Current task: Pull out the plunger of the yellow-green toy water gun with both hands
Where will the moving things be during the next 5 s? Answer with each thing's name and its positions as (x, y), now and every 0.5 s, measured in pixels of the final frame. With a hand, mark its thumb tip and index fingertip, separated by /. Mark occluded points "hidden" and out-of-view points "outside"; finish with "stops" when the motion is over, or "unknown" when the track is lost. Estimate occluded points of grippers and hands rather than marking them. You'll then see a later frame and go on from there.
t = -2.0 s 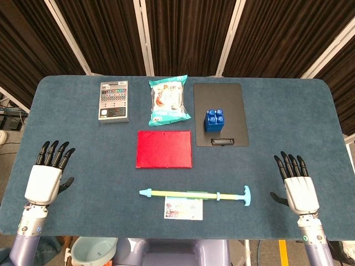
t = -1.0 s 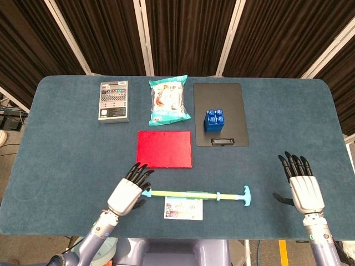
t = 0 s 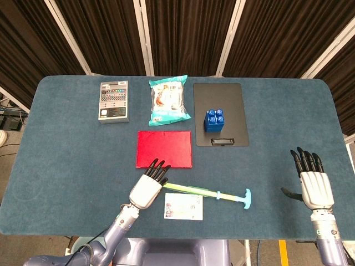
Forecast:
yellow-green toy water gun: (197, 191) (197, 191) (197, 191) (197, 190) (200, 188) (205, 194) (204, 193) (198, 188) stops
left robot hand: (158, 192)/(165, 182) (156, 188)/(163, 178) (157, 187)/(163, 177) (155, 185)/(162, 175) (158, 185)/(165, 175) (165, 189)/(171, 179) (164, 187)/(171, 178) (158, 183)/(165, 173) stops
right robot hand: (282, 188)/(291, 150) (282, 187)/(292, 149) (282, 187)/(292, 149) (278, 190)/(286, 152) (261, 198)/(266, 160) (244, 198)/(248, 173) (244, 201)/(249, 179) (248, 209)/(253, 185) (246, 211)/(251, 189) (244, 208)/(247, 189) (238, 211)/(242, 191)

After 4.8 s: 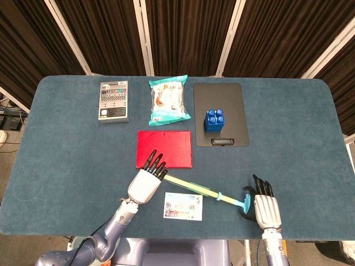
yellow-green toy water gun: (197, 189) (197, 190) (200, 192) (199, 191) (195, 184) (195, 178) (198, 174) (202, 169) (206, 165) (209, 163) (211, 161)
left robot hand: (158, 183)/(165, 173) (158, 184)/(165, 175) (160, 186)/(166, 177) (157, 184)/(164, 175) (150, 181)/(157, 171) (144, 180)/(149, 170) (139, 179)/(142, 170) (137, 178)/(140, 169) (137, 177)/(138, 168) stops
right robot hand: (241, 209)/(244, 189) (234, 214)/(238, 193) (230, 212)/(234, 201) (233, 209)/(237, 197) (234, 200)/(238, 189) (240, 190)/(244, 179) (250, 180)/(254, 168) (258, 172)/(262, 160) (267, 165)/(272, 153) (273, 158)/(279, 145) (277, 153)/(283, 139)

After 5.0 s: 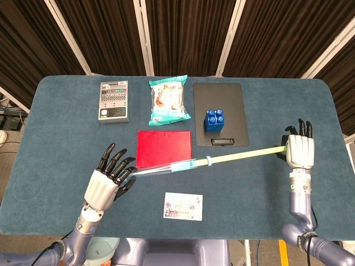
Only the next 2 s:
left robot hand: (135, 179)/(136, 169) (134, 180)/(135, 170) (141, 183)/(145, 164) (138, 186)/(147, 161) (109, 179)/(116, 149)
right robot hand: (277, 153)/(283, 139) (282, 141)/(290, 136) (279, 154)/(289, 130) (277, 171)/(285, 137) (267, 182)/(274, 145)

